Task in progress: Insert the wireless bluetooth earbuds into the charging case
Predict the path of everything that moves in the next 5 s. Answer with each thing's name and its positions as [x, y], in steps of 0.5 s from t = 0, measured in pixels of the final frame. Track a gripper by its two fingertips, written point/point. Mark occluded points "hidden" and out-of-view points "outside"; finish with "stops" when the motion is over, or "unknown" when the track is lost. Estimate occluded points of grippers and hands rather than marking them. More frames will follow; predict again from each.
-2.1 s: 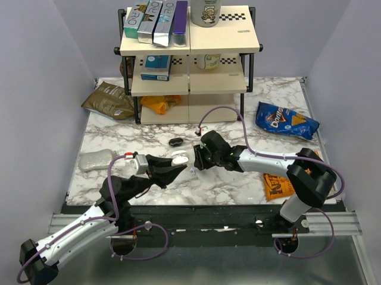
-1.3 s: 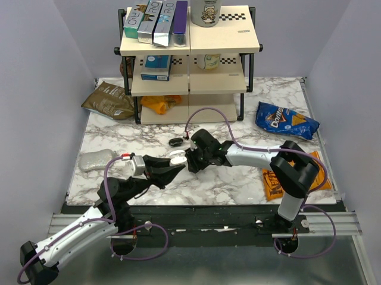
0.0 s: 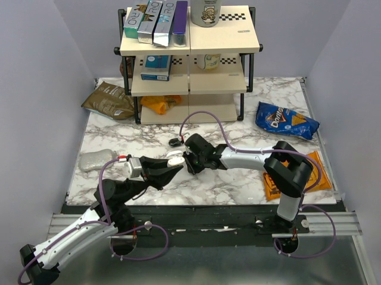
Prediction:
white charging case: [176, 159] [176, 159] [176, 159] [176, 159] [177, 159] [188, 146] [198, 133] [207, 123] stops
white earbud: hidden hidden hidden hidden hidden hidden hidden [229, 115] [212, 118] [207, 118] [206, 118]
robot's left gripper: [180, 160]/[183, 164] [181, 160]/[183, 165] [180, 161]/[183, 165] [181, 161]/[183, 165] [181, 161]/[183, 165] [183, 155]/[185, 159] [201, 136]/[204, 141] [214, 122]/[216, 127] [216, 124]/[218, 129] stops
robot's right gripper: [189, 171]/[192, 169] [187, 172]/[192, 169] [188, 172]/[193, 169] [190, 171]/[192, 170] [192, 171]/[195, 170] [204, 142]/[206, 141] [223, 122]/[226, 120] [228, 112]/[230, 109] [208, 118]/[211, 115] [206, 118]/[209, 115] [205, 117]/[208, 114]

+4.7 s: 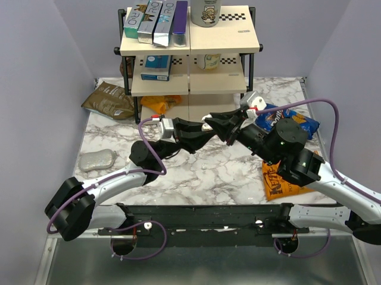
robot's right gripper: [206, 117]/[209, 114] [204, 119]/[206, 116] [202, 120]/[205, 117] [202, 121]/[205, 118] [203, 119]/[206, 117] [205, 118]/[208, 115] [204, 118]/[207, 115] [203, 119]/[206, 116] [202, 120]/[205, 118] [202, 122]/[211, 115] [211, 115]/[223, 105]

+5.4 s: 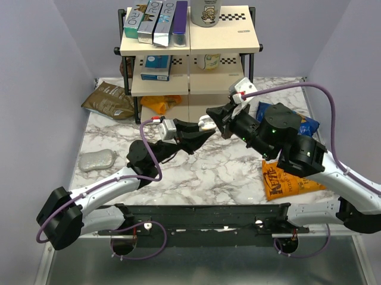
robot's right gripper: [207, 110]/[207, 110] [193, 123]/[193, 123] [194, 123]/[194, 123] [196, 122]/[196, 122] [200, 124]/[200, 124] [200, 120]/[200, 120] [189, 119]/[189, 119] [192, 120]/[192, 120] [193, 117]/[200, 111] [193, 122]/[204, 113] [195, 124]/[206, 114]

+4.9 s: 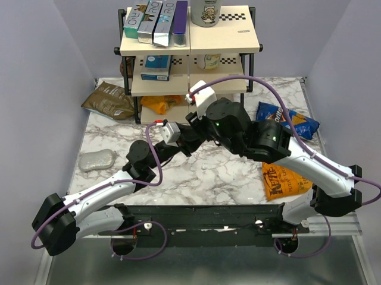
white charging case: hidden hidden hidden [201, 124] [195, 125] [167, 138] [167, 140] [169, 141] stops
white earbud: hidden hidden hidden [197, 128] [192, 128] [164, 141] [164, 144] [166, 145] stops
robot's left gripper: [208, 127]/[211, 131] [207, 126]/[210, 130] [207, 126]/[209, 130] [206, 125]/[208, 129] [199, 125]/[202, 129] [172, 138]/[175, 142] [173, 141]/[176, 145] [174, 142]/[178, 146] stops
robot's right gripper: [194, 123]/[205, 114] [195, 126]/[206, 116] [198, 127]/[209, 117] [205, 126]/[216, 117] [218, 122]/[230, 115] [208, 157]/[214, 153] [202, 167]/[208, 164] [202, 169]/[209, 166] [207, 166]/[210, 164] [207, 163]/[215, 158] [206, 169]/[206, 169]

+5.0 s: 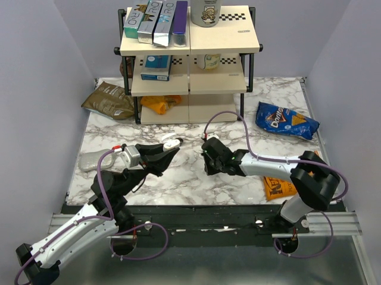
robot's right gripper: [206, 169]/[206, 169] [209, 166]/[209, 166] [213, 161]/[213, 161] [211, 156]/[211, 156] [211, 149]/[215, 148] [214, 157]/[214, 157] [211, 161]/[211, 161] [207, 155]/[207, 155] [201, 151]/[209, 150] [202, 156]/[210, 156] [202, 157]/[209, 157]

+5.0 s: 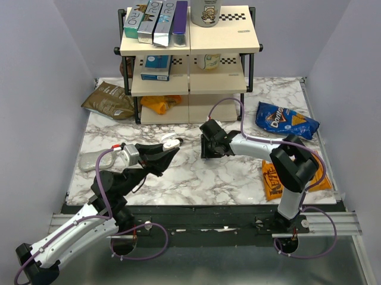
white charging case: [170, 142] [170, 142] [170, 143] [171, 143] [179, 137] [192, 126] [202, 118] [204, 115] stops
white earbud: [167, 145] [167, 145] [167, 146] [168, 145] [176, 140] [189, 129] [199, 121] [201, 119] stops
white earbud: hidden hidden hidden hidden hidden [222, 108] [223, 108] [216, 112] [211, 112] stops
robot's left gripper: [176, 143]/[179, 146] [175, 144]/[178, 147] [175, 144]/[178, 148] [176, 144]/[179, 148] [183, 139]/[186, 142] [197, 125]/[200, 129] [208, 118]/[210, 122] [210, 115]/[213, 120] stops
robot's right gripper: [202, 157]/[209, 157] [200, 158]/[206, 158] [202, 158]/[204, 158] [207, 146]/[210, 146] [213, 111]/[216, 110] [224, 105]/[227, 102] [220, 110]/[223, 108] [214, 113]/[216, 110] [210, 111]/[212, 108] stops

